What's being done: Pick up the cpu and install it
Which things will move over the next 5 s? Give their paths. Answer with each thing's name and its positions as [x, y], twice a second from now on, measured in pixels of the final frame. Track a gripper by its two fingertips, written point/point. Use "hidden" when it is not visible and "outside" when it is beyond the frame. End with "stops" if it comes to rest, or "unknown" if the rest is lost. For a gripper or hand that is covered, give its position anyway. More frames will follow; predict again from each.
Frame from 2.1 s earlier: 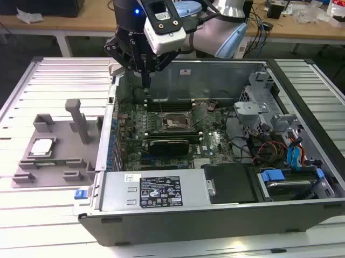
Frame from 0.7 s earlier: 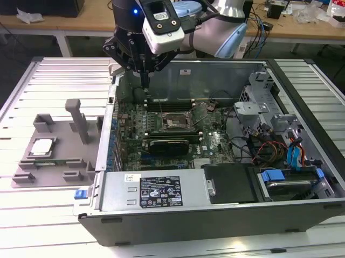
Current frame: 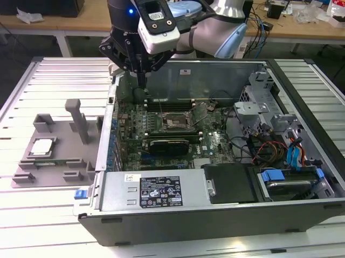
gripper: [143, 89]/[143, 89] [141, 89]/[141, 89] [138, 89]/[138, 89] [135, 89]/[135, 89] [134, 89]/[133, 89] [129, 89]/[129, 89] [124, 89]/[124, 89] [121, 89]/[120, 89] [116, 89]/[116, 89] [113, 89]/[113, 89] [107, 90]/[107, 90]

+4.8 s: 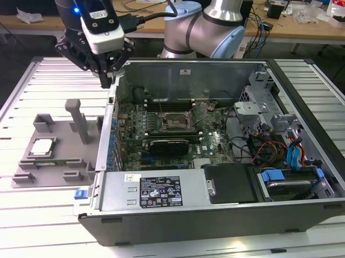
gripper: [110, 89]/[110, 89] [102, 90]/[102, 90] [95, 90]/[95, 90] [90, 90]/[90, 90] [85, 91]/[85, 91] [80, 92]/[80, 92] [71, 93]/[71, 93] [66, 96]/[66, 96] [60, 99]/[60, 99] [53, 103]/[52, 103] [49, 106]/[49, 106]

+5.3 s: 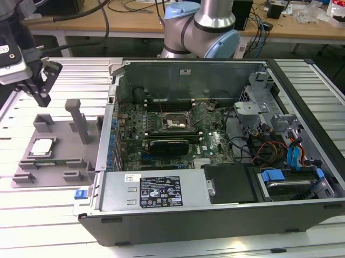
gripper: [49, 108]/[49, 108] [48, 113]/[48, 113] [46, 116]/[46, 116] [45, 117]/[45, 117] [45, 117]/[45, 117] [45, 117]/[45, 117] [44, 117]/[44, 117] [41, 119]/[41, 119] [40, 120]/[39, 120] [39, 122]/[39, 122] [38, 123]/[38, 123]

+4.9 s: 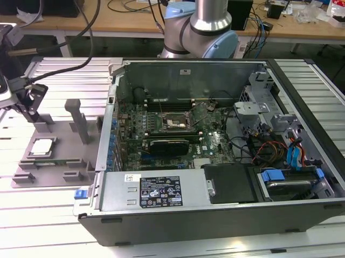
gripper: [38, 123]/[38, 123] [36, 126]/[36, 126] [36, 128]/[36, 128] [37, 129]/[37, 129] [38, 130]/[38, 130] [40, 134]/[40, 134] [40, 138]/[40, 138] [41, 141]/[40, 141] [42, 144]/[41, 144] [45, 144]/[39, 144] [52, 143]/[30, 143]

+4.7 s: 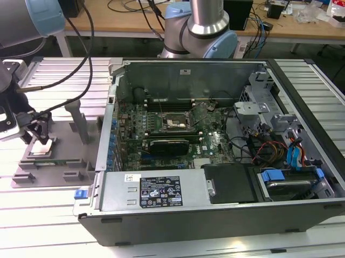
gripper: [49, 144]/[34, 144] [54, 143]/[29, 143] [56, 148]/[32, 147] stops

